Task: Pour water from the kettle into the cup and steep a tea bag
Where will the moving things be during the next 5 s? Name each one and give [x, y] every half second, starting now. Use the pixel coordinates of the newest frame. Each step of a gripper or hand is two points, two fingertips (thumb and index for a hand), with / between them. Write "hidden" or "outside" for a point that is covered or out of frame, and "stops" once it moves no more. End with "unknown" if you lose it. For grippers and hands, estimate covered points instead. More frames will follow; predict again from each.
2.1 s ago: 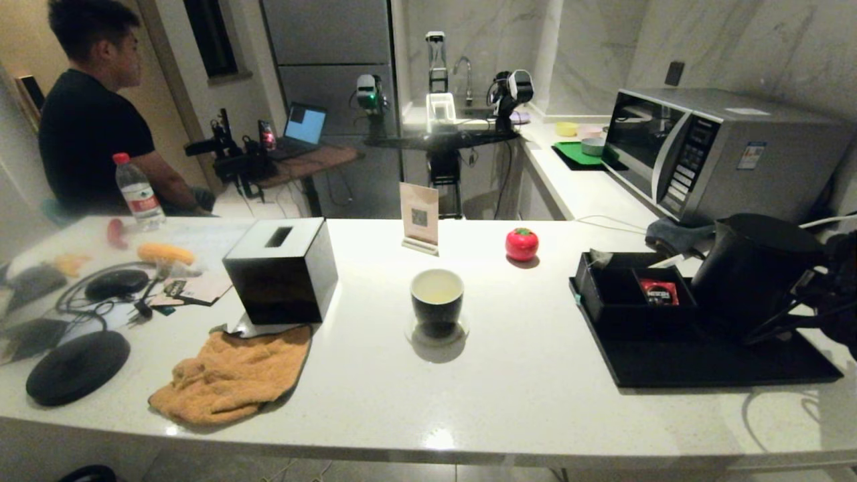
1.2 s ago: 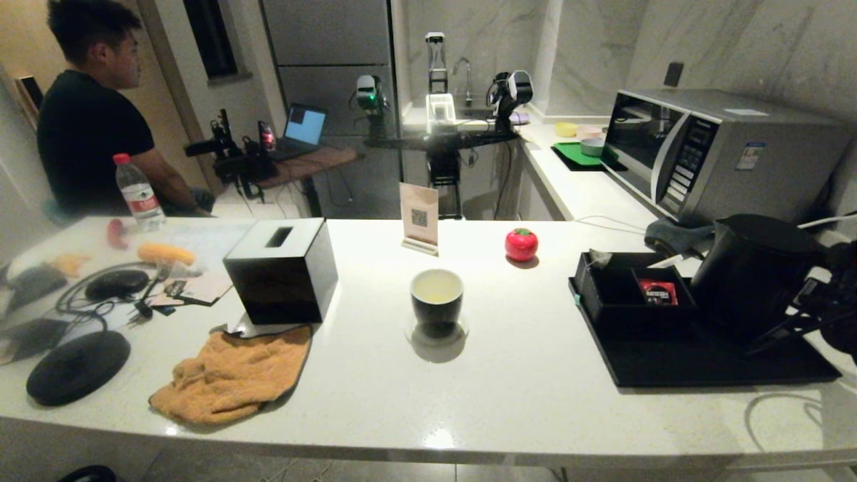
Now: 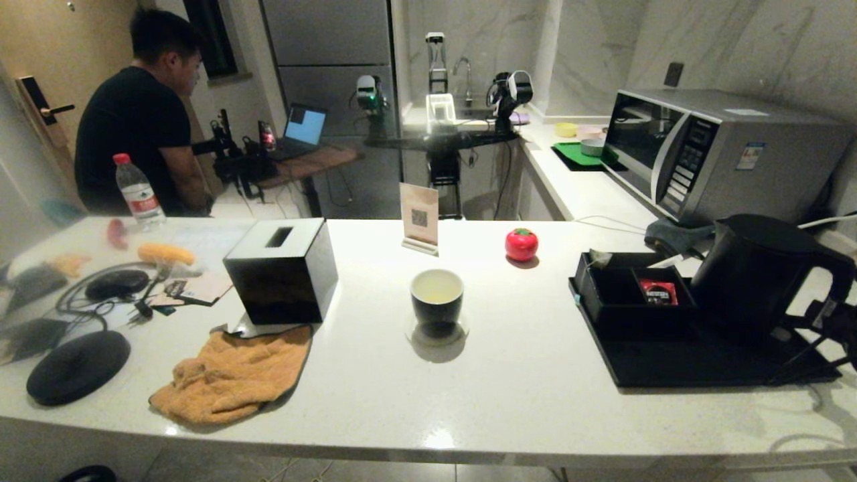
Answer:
robot's right gripper: [819, 307]/outside [847, 330]/outside outside outside outside [816, 302]/[818, 302] [734, 250]/[736, 250] [698, 229]/[699, 229] [660, 226]/[662, 226] [629, 229]/[631, 229] [611, 234]/[612, 234]

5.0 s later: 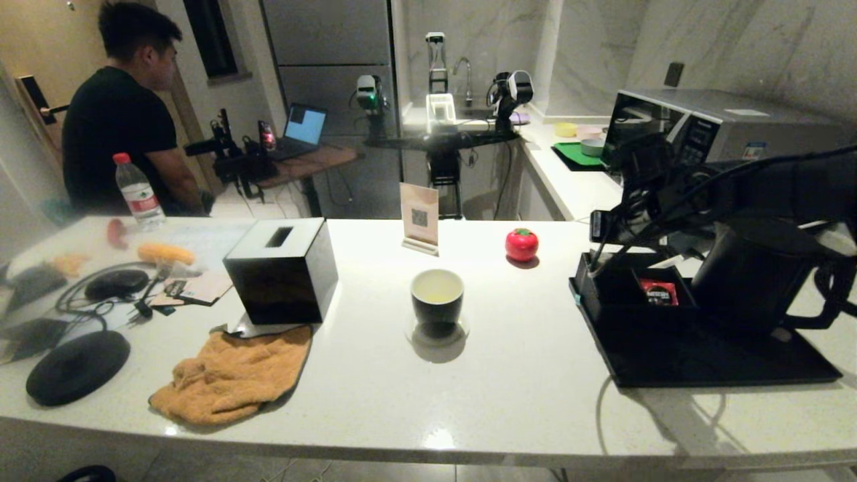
robot's right gripper: [611, 234]/[612, 234] [593, 245]/[627, 248] [585, 247]/[633, 252] [578, 245]/[631, 253] [575, 245]/[629, 255] [571, 248]/[625, 258] [568, 248]/[622, 258] stops

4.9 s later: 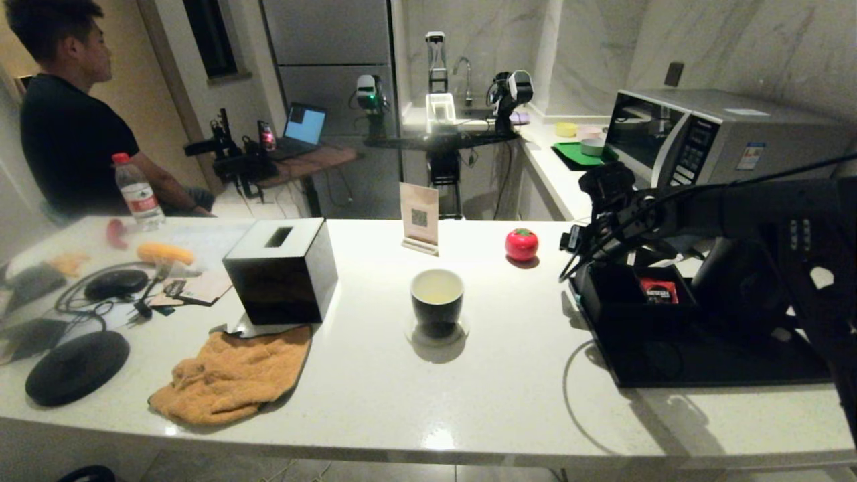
human hand on the right: outside outside outside outside outside outside outside [235, 200]/[244, 208] [241, 201]/[249, 208] [247, 201]/[254, 208] [252, 202]/[257, 208]
robot's right gripper: [564, 245]/[616, 257] [563, 242]/[616, 255] [563, 242]/[616, 256] [565, 242]/[614, 255] [580, 245]/[599, 251] [582, 246]/[599, 251] [584, 244]/[600, 249] [584, 242]/[601, 247] [581, 241]/[605, 248] [573, 239]/[615, 251] [570, 235]/[618, 252]

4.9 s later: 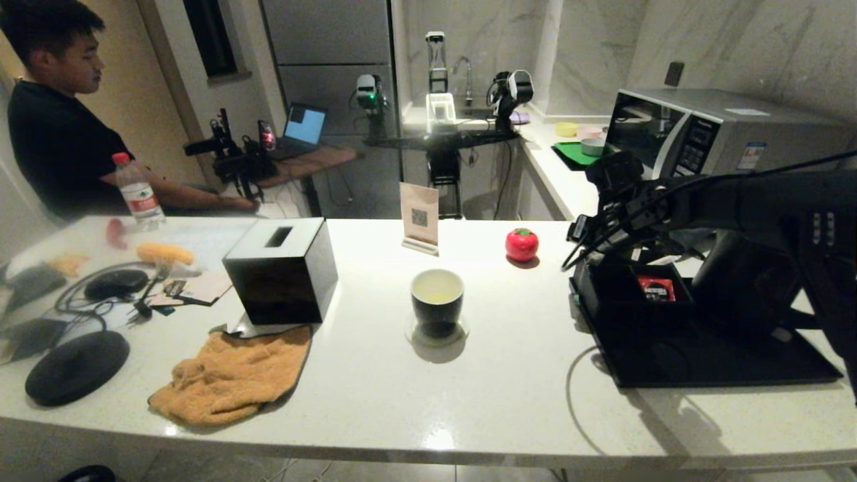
tea bag with string and tag: hidden hidden hidden hidden hidden [597, 255] [599, 246] [603, 236] [607, 224] [610, 211] [609, 201]
robot's right gripper: [571, 236]/[618, 251] [570, 234]/[619, 253] [569, 234]/[620, 253] [581, 239]/[606, 249] [596, 249]/[597, 250] [598, 242]/[599, 242] [602, 231]/[604, 232] [607, 219]/[608, 219] [617, 204]/[618, 204] [617, 191]/[618, 191] [603, 178]/[605, 178]

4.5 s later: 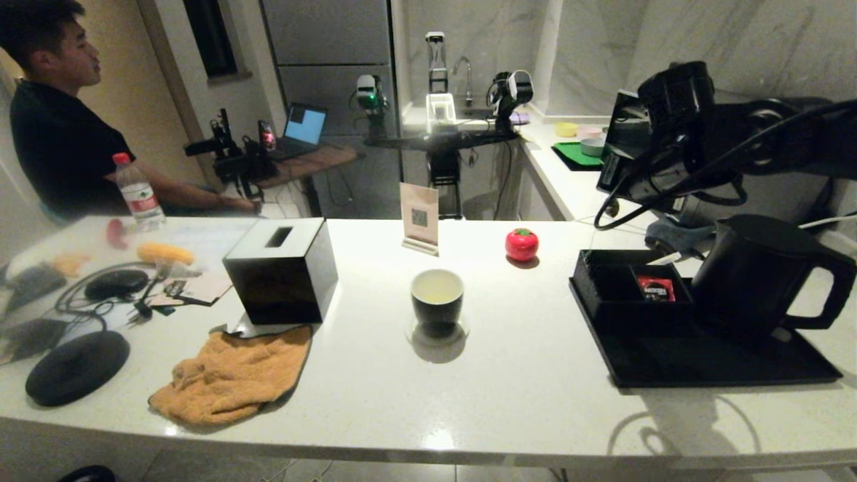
tea bag with string and tag: [611, 210] [609, 200] [608, 190] [606, 179] [597, 170] [572, 172] [546, 174] [520, 179] [504, 185] [500, 189] [494, 182]
robot's right gripper: [616, 191]/[617, 191] [603, 177]/[604, 177] [604, 168]/[606, 169] [616, 159]/[618, 159] [606, 145]/[608, 146] [576, 144]/[578, 144] [553, 149]/[554, 150] [528, 148]/[529, 148] [511, 156]/[513, 156] [505, 161]/[507, 161] [499, 151]/[501, 151]

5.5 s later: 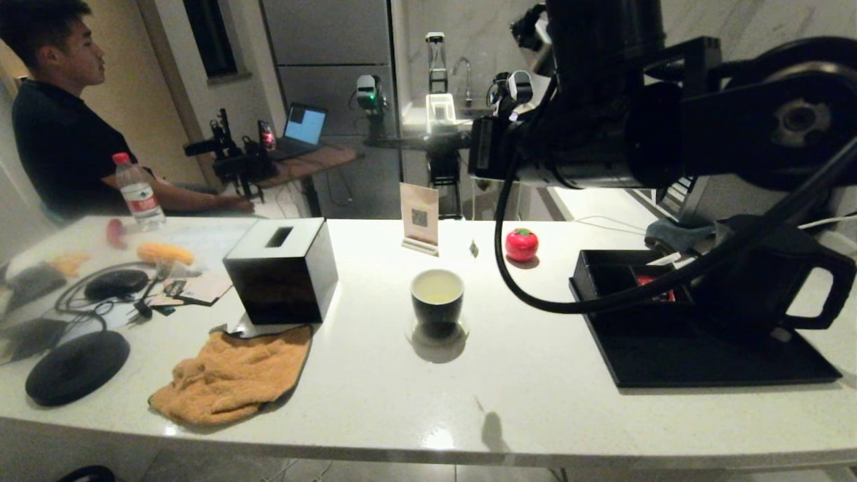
tea bag with string and tag: [483, 183] [470, 188] [463, 189] [458, 182] [454, 178] [454, 178] [453, 180] [453, 182] [455, 175] [462, 170] [466, 173]
robot's left gripper: outside outside [95, 434]/[97, 434] [179, 323]/[180, 324] [280, 249]/[281, 250] [339, 233]/[365, 242] [367, 233]/[410, 250] [382, 223]/[431, 241] [402, 228]/[455, 249] [421, 219]/[476, 240] [430, 221]/[485, 241]
robot's right gripper: [487, 154]/[488, 154] [470, 159]/[472, 159] [466, 160]/[468, 160] [461, 150]/[463, 150] [461, 143]/[463, 144] [459, 144]/[461, 144] [459, 147]/[461, 147] [458, 148]/[460, 148] [460, 141]/[462, 141] [467, 133]/[469, 133] [470, 139]/[472, 139]

